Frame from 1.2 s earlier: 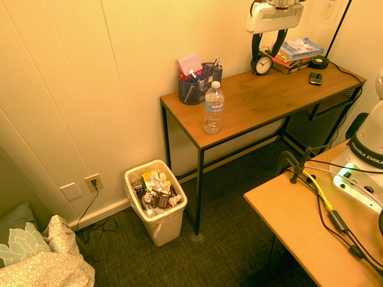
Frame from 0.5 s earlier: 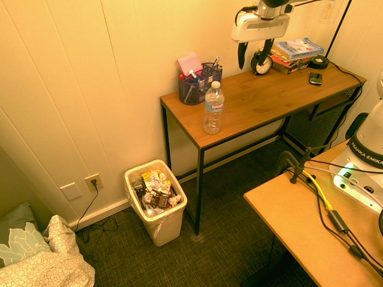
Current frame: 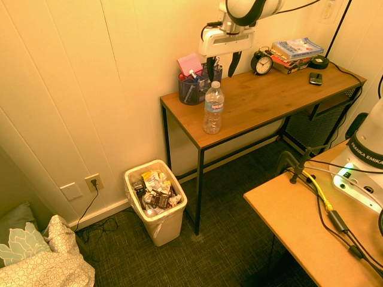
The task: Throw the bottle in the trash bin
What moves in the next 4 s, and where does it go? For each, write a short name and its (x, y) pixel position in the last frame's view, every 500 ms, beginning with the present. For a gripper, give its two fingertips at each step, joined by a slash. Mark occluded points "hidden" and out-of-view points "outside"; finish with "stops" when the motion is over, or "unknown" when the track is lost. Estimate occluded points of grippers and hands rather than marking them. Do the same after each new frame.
clear plastic water bottle: (214, 110) (215, 110) (215, 110) (215, 110) (215, 111) (215, 111) (201, 110) (177, 130) (166, 141)
robot gripper: (211, 82)/(230, 78) (209, 92)/(227, 87) (207, 101)/(224, 95) (208, 104)/(225, 97) (208, 106)/(225, 98) (211, 108)/(225, 99) (197, 107)/(210, 99) (171, 127)/(184, 119) (159, 136)/(172, 130)

